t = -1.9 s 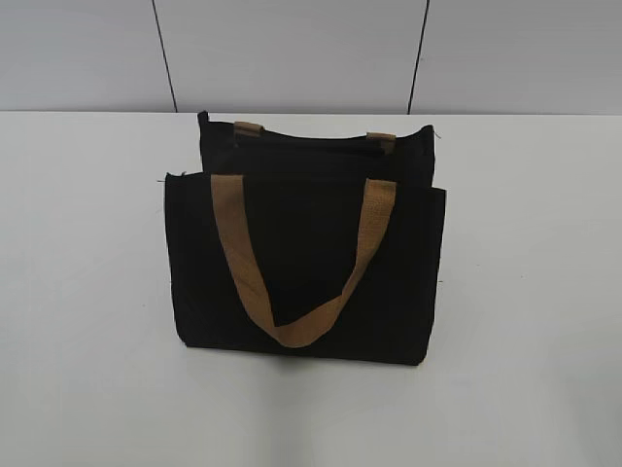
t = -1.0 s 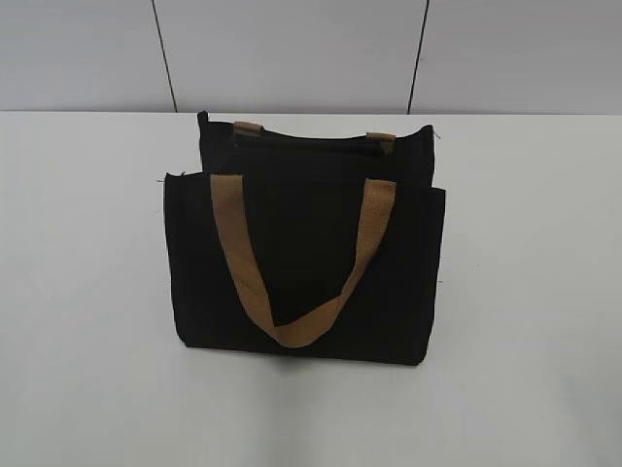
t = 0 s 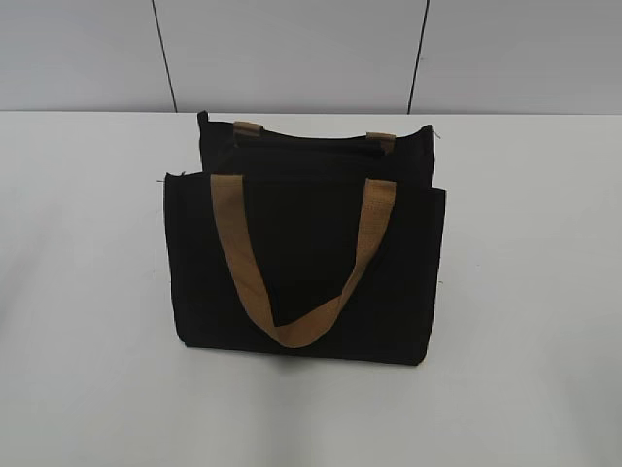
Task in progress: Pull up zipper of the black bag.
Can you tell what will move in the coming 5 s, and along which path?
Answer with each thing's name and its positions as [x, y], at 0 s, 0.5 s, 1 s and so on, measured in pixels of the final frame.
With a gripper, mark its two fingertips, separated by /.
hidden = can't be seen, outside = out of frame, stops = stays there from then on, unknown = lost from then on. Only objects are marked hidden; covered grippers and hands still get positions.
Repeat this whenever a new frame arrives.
robot's left gripper: outside outside/[26, 144] [124, 212]/[143, 238] [179, 218]/[186, 241] [222, 229]/[228, 251] [226, 224]/[227, 225] [172, 165]/[173, 166] [140, 111]/[141, 113] [150, 81]/[151, 82] stops
robot's right gripper: outside outside outside outside outside outside outside outside outside outside [401, 122]/[463, 99]

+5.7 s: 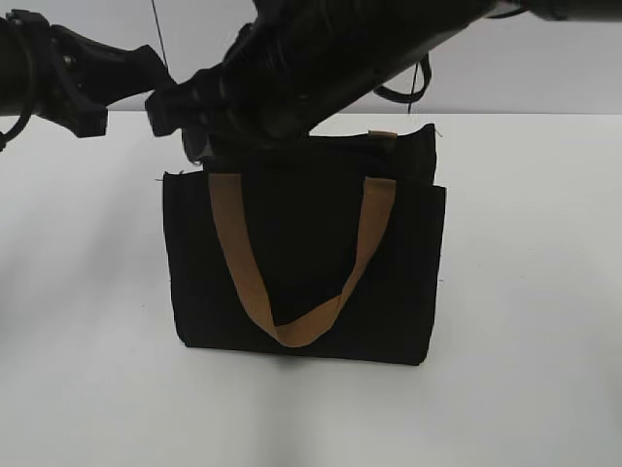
black tote bag with brown handles: [304, 243] [304, 243] [303, 243] [304, 244] [305, 244] [305, 244] [310, 243] [315, 243] [324, 245] [335, 249] [338, 251]
robot's left gripper: [152, 71]/[154, 72] [156, 69]/[158, 70] [160, 63]/[161, 64] [162, 58]/[163, 60] [151, 130]/[152, 131] [138, 138]/[140, 138] [136, 136]/[137, 136] [130, 126]/[131, 127] [140, 130]/[141, 131] [143, 132]/[144, 132] [119, 124]/[146, 132]
robot's right gripper: [189, 147]/[221, 141] [178, 157]/[207, 153] [172, 159]/[196, 158] [184, 152]/[184, 152] [190, 135]/[190, 135] [188, 105]/[188, 105] [272, 137]/[272, 137] [352, 169]/[352, 169] [423, 165]/[423, 165] [439, 150]/[439, 150] [428, 172]/[465, 144]

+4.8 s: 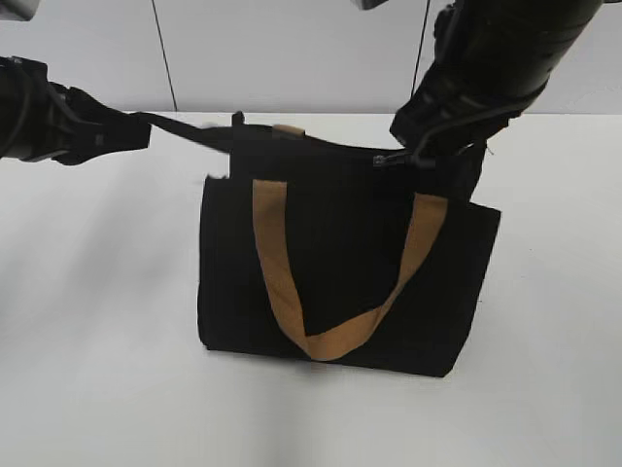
robot's left gripper: [143, 132]/[146, 133] [113, 120]/[152, 133] [67, 53]/[111, 63] [62, 90]/[112, 104] [63, 238]/[115, 268] outside outside stops
robot's right gripper: [438, 157]/[442, 154] [408, 144]/[465, 104] [459, 27]/outside [517, 217]/[577, 166] [544, 261]/[600, 204] outside outside stops

